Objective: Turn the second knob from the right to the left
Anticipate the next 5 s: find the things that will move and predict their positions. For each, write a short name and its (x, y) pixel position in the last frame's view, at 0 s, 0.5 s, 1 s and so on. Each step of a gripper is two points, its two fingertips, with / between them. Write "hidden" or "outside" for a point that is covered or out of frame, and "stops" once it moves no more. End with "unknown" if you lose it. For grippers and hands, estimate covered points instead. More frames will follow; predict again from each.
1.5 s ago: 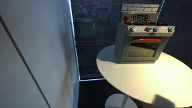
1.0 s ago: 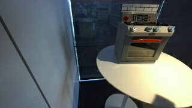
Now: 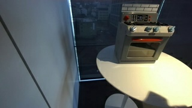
gripper: outside outside outside outside outside/(186, 31) outside/(178, 26) (191, 32)/(176, 27) (189, 33)/(174, 27) (182, 33)/(169, 27) (176, 31)/(163, 25) (170, 31)/(159, 24)

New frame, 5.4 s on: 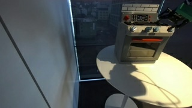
gripper: (166, 30)/(156, 24) (164, 30)/(154, 23) (163, 29)/(153, 21) (162, 28)/(153, 21) (160, 28)/(152, 22) (159, 29)/(151, 23) (158, 29)/(152, 24) (158, 29)/(152, 25) (158, 29)/(152, 25) (157, 29)/(154, 26) (157, 29)/(154, 26)

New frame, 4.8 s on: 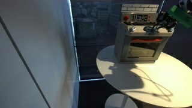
gripper: (157, 29)/(154, 26) (157, 29)/(154, 26) (157, 28)/(154, 26) (158, 28)/(154, 26) (161, 27)/(157, 26) (160, 26)/(159, 26) (160, 26)/(160, 26) (162, 26)/(159, 25) (166, 26)/(157, 23) (164, 27)/(158, 25) (165, 28)/(158, 26)

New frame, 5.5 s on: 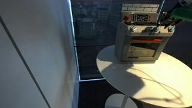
gripper: (165, 28)/(158, 26) (164, 28)/(157, 26) (163, 27)/(156, 25) (161, 28)/(155, 26) (160, 28)/(155, 27) (158, 27)/(156, 27) stops

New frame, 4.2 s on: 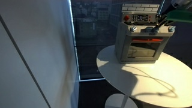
gripper: (158, 27)/(157, 27) (159, 27)/(157, 27) (159, 26)/(157, 27) (159, 26)/(157, 27) (159, 26)/(157, 26) (162, 25)/(158, 26) (177, 20)/(163, 23) (181, 20)/(166, 22) (183, 22)/(167, 24) (188, 24)/(171, 26) outside/(178, 29)

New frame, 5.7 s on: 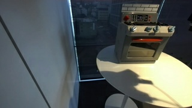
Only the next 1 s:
gripper: outside/(191, 31) outside outside

